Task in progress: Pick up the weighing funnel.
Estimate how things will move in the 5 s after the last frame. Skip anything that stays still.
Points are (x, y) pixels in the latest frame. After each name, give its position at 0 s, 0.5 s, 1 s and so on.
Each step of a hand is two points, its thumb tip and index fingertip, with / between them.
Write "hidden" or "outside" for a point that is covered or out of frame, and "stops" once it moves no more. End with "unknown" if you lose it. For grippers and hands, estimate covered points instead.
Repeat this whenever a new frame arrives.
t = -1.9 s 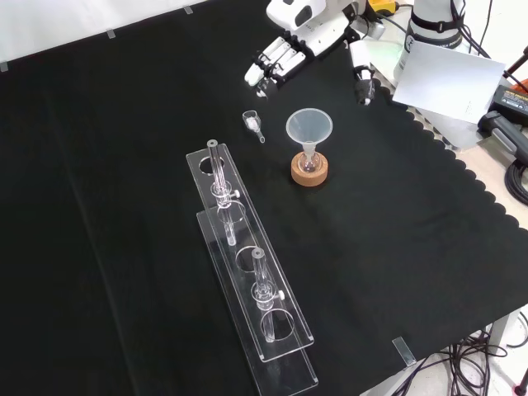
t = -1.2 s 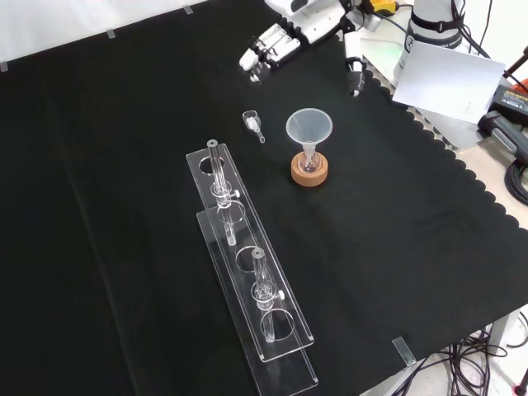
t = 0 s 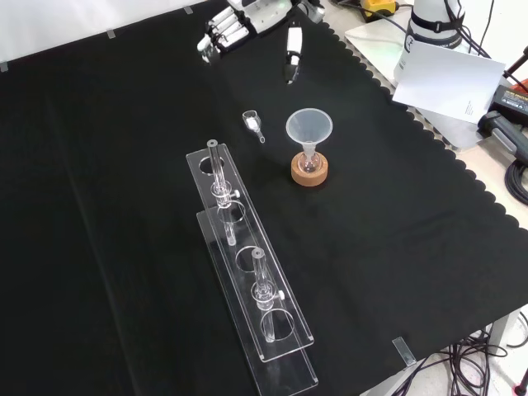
white five-fingered robot hand: (290, 83)/(210, 63) (280, 92)/(207, 78) (282, 83)/(218, 77) (285, 96)/(224, 93) (273, 104)/(217, 106) (272, 108)/(218, 113) (274, 114)/(225, 118) (271, 116)/(226, 122) (266, 118)/(225, 125) (265, 118)/(229, 125) (265, 120)/(233, 125)

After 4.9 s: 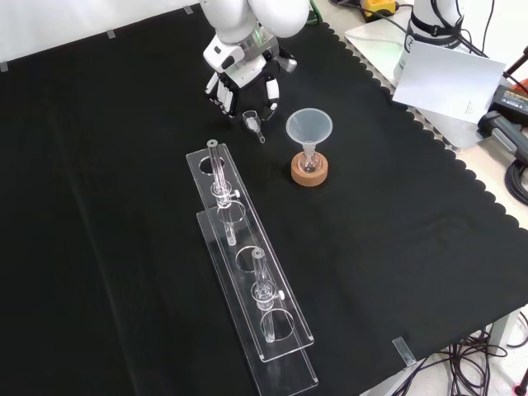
small glass weighing funnel: (253, 125) (253, 125) (252, 125) (251, 126) (250, 127) (249, 129) (248, 128) (246, 126) (243, 123) (240, 116) (238, 107)
white five-fingered robot hand: (265, 120)/(233, 125) (264, 121)/(236, 125) (265, 123)/(239, 125) (263, 124)/(239, 127) (261, 126)/(238, 128) (259, 127)/(238, 129) (258, 127)/(237, 128) (256, 125)/(235, 125) (254, 122)/(231, 121) (251, 115)/(228, 114) (249, 107)/(226, 104)

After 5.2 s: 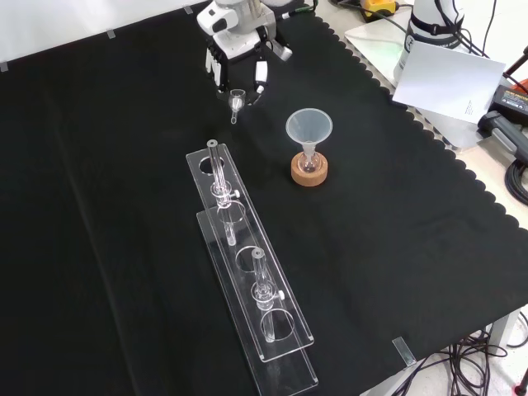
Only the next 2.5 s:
small glass weighing funnel: (237, 104) (234, 95) (233, 83) (233, 71) (237, 66) (236, 64)
white five-fingered robot hand: (248, 103)/(224, 101) (247, 94)/(222, 89) (246, 83)/(221, 77) (247, 72)/(221, 66) (250, 68)/(223, 61) (249, 65)/(222, 59)

